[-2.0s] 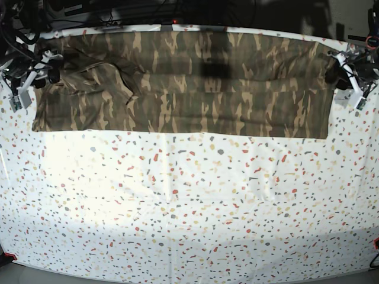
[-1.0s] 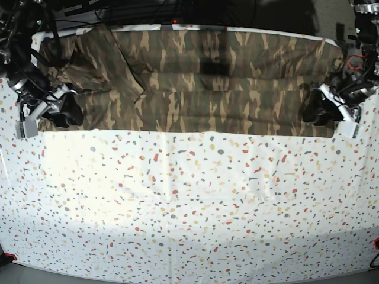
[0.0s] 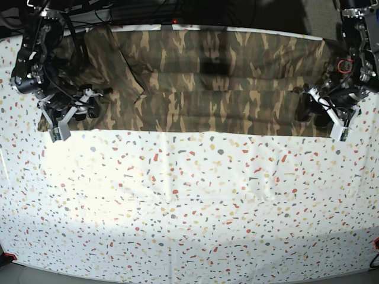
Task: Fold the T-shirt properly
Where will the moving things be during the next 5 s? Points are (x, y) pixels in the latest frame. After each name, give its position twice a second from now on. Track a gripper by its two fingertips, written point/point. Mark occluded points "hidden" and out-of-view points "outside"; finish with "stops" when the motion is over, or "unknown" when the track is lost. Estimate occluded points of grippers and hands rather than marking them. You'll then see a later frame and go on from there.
robot's left gripper: (314, 123)/(299, 118) (300, 129)/(284, 122) (303, 121)/(288, 115) (299, 124)/(285, 120) (301, 124)/(287, 120) (301, 129)/(289, 125) (305, 140)/(294, 136) (314, 178)/(301, 172) (341, 127)/(330, 120) (344, 101)/(334, 97) (328, 85)/(322, 85)
robot's right gripper: (102, 121)/(90, 125) (103, 116)/(89, 120) (90, 118)/(76, 122) (113, 117)/(100, 121) (114, 119)/(101, 123) (116, 127)/(103, 131) (120, 142)/(106, 146) (124, 167)/(110, 174) (112, 142)/(95, 151) (125, 102)/(107, 110) (128, 101)/(110, 109)

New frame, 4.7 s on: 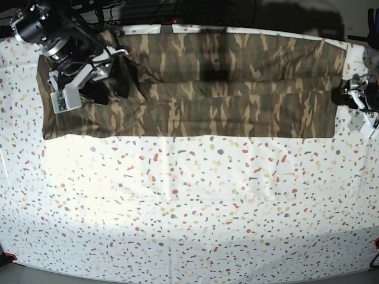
camouflage T-shirt: (189, 86) (187, 86) (184, 86) (175, 88) (166, 90) (152, 91) (146, 90) stops
robot's left gripper: (341, 95)/(332, 93) (329, 87)/(323, 87) (320, 91)/(320, 91) (302, 92)/(301, 91) (267, 99)/(266, 98) (227, 112)/(226, 111) (192, 104)/(190, 102) (176, 93)/(174, 91) (181, 115)/(165, 104) (228, 120)/(211, 107) (211, 81)/(194, 67)
robot's right gripper: (128, 101)/(110, 109) (128, 100)/(110, 109) (129, 101)/(111, 109) (128, 128)/(109, 137) (138, 149)/(118, 161) (135, 179)/(113, 191) (138, 177)/(117, 190) stops

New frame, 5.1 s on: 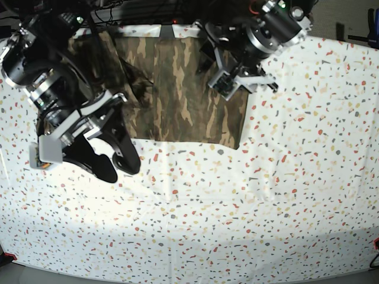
robot's left gripper: (215, 85)/(199, 71) (277, 129)/(257, 121) (266, 127)/(247, 118) (266, 127)/(247, 118) (262, 127)/(243, 118) (261, 126)/(242, 118) (258, 125)/(239, 116) stops
robot's right gripper: (137, 173)/(117, 186) (29, 151)/(13, 151) (30, 105)/(22, 103) (52, 104)/(47, 100) (72, 104)/(67, 100) (33, 104)/(27, 102) (24, 119)/(14, 115) (25, 121)/(14, 117) (46, 105)/(33, 101) (62, 106)/(51, 102) (55, 87)/(44, 83)

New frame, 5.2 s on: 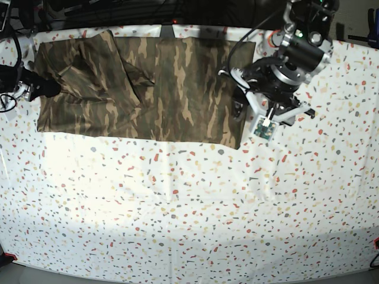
camouflage T-shirt: (143, 89) (145, 89) (152, 89) (171, 95) (201, 104) (238, 107) (245, 107) (245, 108) (231, 141) (215, 135) (223, 137)
robot's left gripper: (257, 125)/(238, 116) (257, 125)/(238, 116) (256, 85)/(239, 76) (256, 83)/(239, 75) (255, 85)/(239, 76) (255, 86)/(239, 77) (276, 105)/(258, 95) (274, 82)/(259, 73) (249, 108)/(237, 100) (225, 123)/(213, 114) (242, 132)/(230, 122)
robot's right gripper: (65, 86)/(56, 83) (74, 84)/(73, 84) (76, 95)/(75, 95) (118, 114)/(117, 114) (168, 136)/(168, 136) (240, 142)/(239, 143) (243, 145)/(242, 145) (243, 147)/(242, 147) (229, 167)/(228, 168) (225, 176)/(224, 176) (217, 175)/(216, 176)

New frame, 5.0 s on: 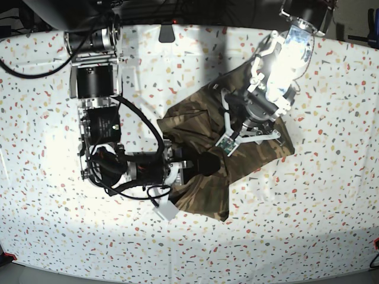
camouflage T-shirt: (223, 137) (224, 137) (226, 135) (237, 124) (245, 121) (245, 121) (245, 121) (244, 121) (244, 121) (233, 126) (214, 129)
robot's left gripper: (242, 132)/(230, 122) (251, 155)/(239, 145) (333, 173)/(320, 168) (333, 170)/(320, 167) (333, 172)/(320, 168) (275, 139)/(260, 131) (194, 67)/(181, 56) (206, 61)/(194, 52) (222, 80)/(210, 71) (231, 86)/(221, 76) (247, 102)/(235, 91)
robot's right gripper: (217, 175)/(216, 176) (219, 175)/(218, 176) (227, 173)/(226, 174) (283, 107)/(275, 119) (275, 160)/(266, 172) (257, 220)/(243, 231) (247, 213)/(233, 222) (249, 199)/(235, 206) (247, 168)/(235, 175) (211, 166)/(199, 172) (170, 139)/(160, 144)

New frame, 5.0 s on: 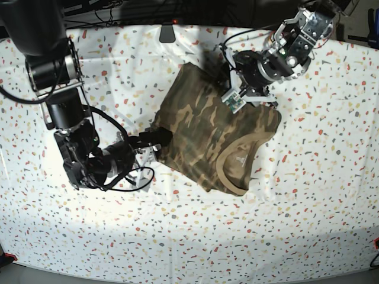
camouflage T-shirt: (214, 129) (184, 118) (175, 118) (180, 120) (184, 121) (185, 121) (184, 121) (182, 123) (183, 127) stops
robot's left gripper: (247, 102)/(235, 91) (249, 105)/(237, 94) (255, 126)/(243, 117) (273, 136)/(261, 127) (271, 147)/(259, 140) (199, 178)/(184, 170) (198, 156)/(185, 150) (191, 143)/(178, 137) (192, 167)/(179, 160) (196, 166)/(183, 155) (266, 101)/(255, 88)
robot's right gripper: (170, 139)/(160, 144) (141, 102)/(133, 111) (149, 85)/(141, 94) (159, 81)/(150, 90) (155, 117)/(145, 126) (108, 161)/(98, 166) (76, 170)/(66, 173) (76, 170)/(65, 173) (76, 171)/(65, 173) (72, 145)/(61, 148) (69, 75)/(57, 81)

